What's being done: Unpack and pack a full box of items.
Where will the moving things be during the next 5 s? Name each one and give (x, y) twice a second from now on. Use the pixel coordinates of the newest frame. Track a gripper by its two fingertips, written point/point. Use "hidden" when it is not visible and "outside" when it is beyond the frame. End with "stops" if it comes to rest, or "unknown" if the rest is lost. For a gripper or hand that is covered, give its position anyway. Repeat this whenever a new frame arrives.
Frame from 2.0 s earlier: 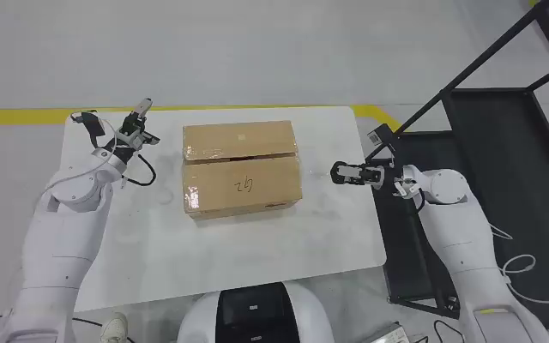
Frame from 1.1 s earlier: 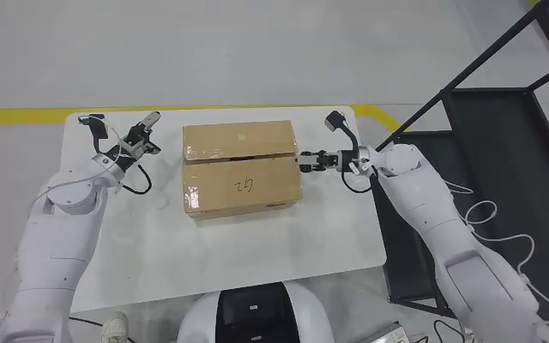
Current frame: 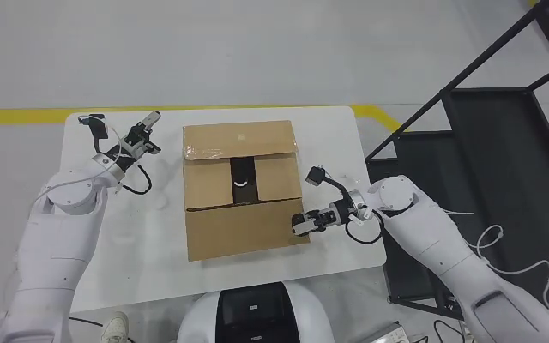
cardboard box: (244, 185) (243, 184) (244, 186) (248, 188) (251, 188) (255, 188) (256, 188) (255, 173) (255, 175) (256, 181) (256, 176)
robot's left gripper: (157, 141)/(157, 113) (157, 141)/(157, 113) (165, 142)/(164, 115) (192, 163)/(196, 140) (191, 161)/(190, 138) (202, 168)/(200, 146) (207, 143)/(189, 115) (208, 98)/(188, 62) (202, 95)/(211, 65) (200, 117)/(221, 93) (174, 83)/(174, 53)
robot's right gripper: (295, 231)/(293, 227) (285, 235)/(290, 227) (296, 248)/(288, 243) (355, 210)/(318, 217) (358, 213)/(319, 222) (355, 211)/(317, 221) (351, 209)/(316, 220) (345, 207)/(315, 220) (346, 203)/(316, 217) (345, 204)/(316, 218) (338, 188)/(319, 199)

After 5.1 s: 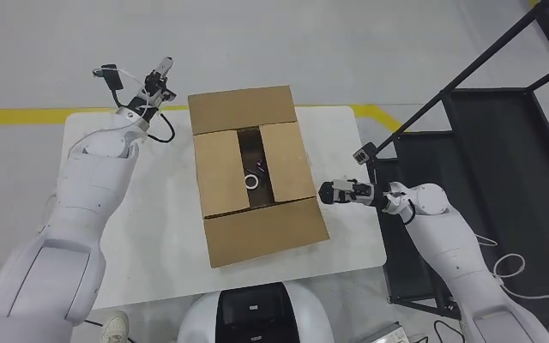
cardboard box: (256, 175) (256, 175) (246, 176) (234, 178) stops
silver metal ring: (251, 182) (251, 182) (245, 184) (236, 187) (236, 187) (236, 187) (236, 187) (236, 187) (236, 187) hidden hidden
robot's left gripper: (170, 87)/(169, 59) (168, 101)/(170, 76) (168, 101)/(170, 76) (168, 101)/(170, 76) (168, 101)/(170, 76) (180, 105)/(177, 83) (178, 135)/(176, 122) (181, 146)/(183, 136) (171, 139)/(169, 126) (158, 121)/(138, 104) (158, 118)/(127, 104)
robot's right gripper: (335, 183)/(319, 192) (321, 154)/(318, 162) (307, 178)/(303, 183) (296, 188)/(297, 189) (308, 204)/(307, 199) (263, 187)/(270, 186) (238, 180)/(254, 183) (238, 180)/(254, 183) (211, 173)/(234, 181) (171, 198)/(191, 195) (137, 210)/(164, 207)

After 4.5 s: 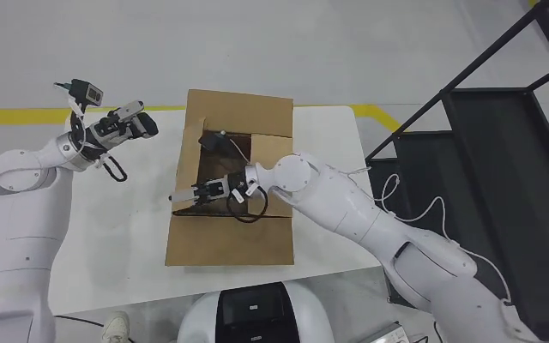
robot's left gripper: (158, 121)/(138, 104) (158, 118)/(127, 104) (161, 143)/(162, 111) (172, 160)/(189, 131) (181, 141)/(187, 125) (228, 149)/(240, 145) (250, 155)/(274, 152) (273, 143)/(288, 135) (300, 146)/(316, 134) (301, 143)/(317, 127) (255, 115)/(267, 101)
robot's right gripper: (171, 198)/(191, 195) (137, 210)/(164, 207) (156, 182)/(171, 181) (224, 157)/(225, 155) (253, 169)/(251, 167) (287, 171)/(284, 172) (299, 182)/(287, 183) (302, 192)/(283, 191) (309, 200)/(286, 196) (317, 177)/(309, 186) (303, 174)/(308, 193)

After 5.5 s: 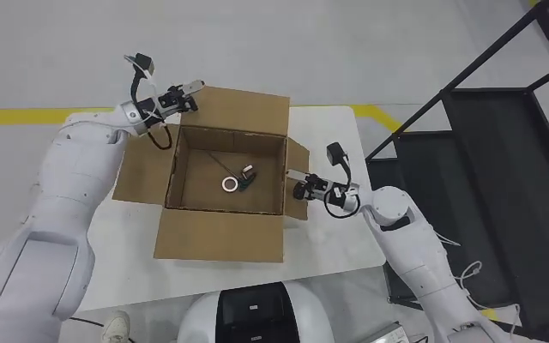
robot's left gripper: (198, 99)/(202, 83) (168, 99)/(185, 81) (158, 123)/(179, 103) (156, 114)/(164, 95) (172, 127)/(182, 112) stops
robot's right gripper: (288, 172)/(295, 189) (287, 167)/(294, 182) (282, 168)/(289, 182) (269, 169)/(277, 175) (225, 169)/(261, 175) (221, 171)/(259, 176) (221, 171)/(259, 176) (221, 171)/(259, 176) (205, 183)/(248, 176) (215, 165)/(244, 169) (212, 165)/(247, 168)

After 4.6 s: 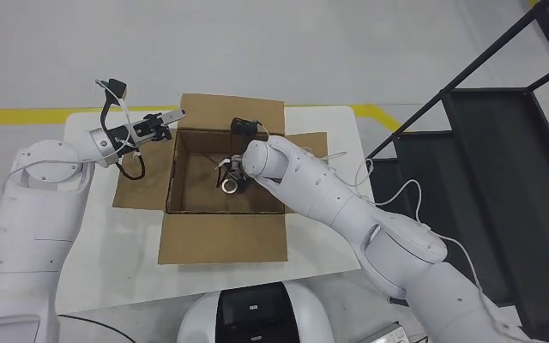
silver metal ring: (229, 185) (226, 187) (224, 188) (223, 189) stops
robot's right gripper: (220, 164)/(244, 167) (207, 167)/(248, 169) (204, 180)/(248, 170) (213, 183)/(253, 163) (221, 178)/(251, 163) (228, 174)/(240, 169) (218, 171)/(226, 167) (223, 176)/(223, 176) (204, 186)/(234, 168) (204, 198)/(236, 173) (222, 187)/(222, 187)

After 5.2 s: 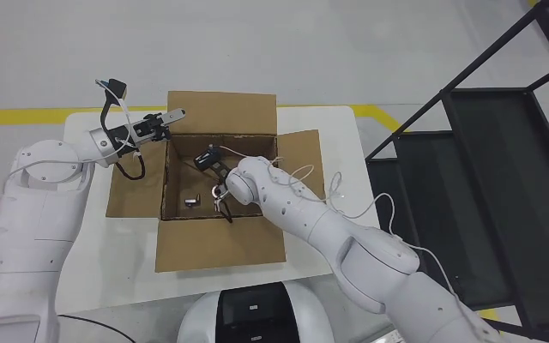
silver metal ring: (220, 191) (220, 190) (217, 191) (211, 200) (209, 204) (210, 203) (211, 202) (209, 194) (212, 178) (230, 180) (246, 182)
robot's right gripper: (222, 188)/(222, 187) (222, 184)/(222, 183) (221, 182)/(221, 182) (205, 191)/(228, 176) (206, 197)/(220, 186) (206, 204)/(221, 190) (213, 200)/(216, 198) (213, 190)/(213, 190) (215, 177)/(215, 176) (232, 176)/(232, 176) (246, 183)/(247, 183)

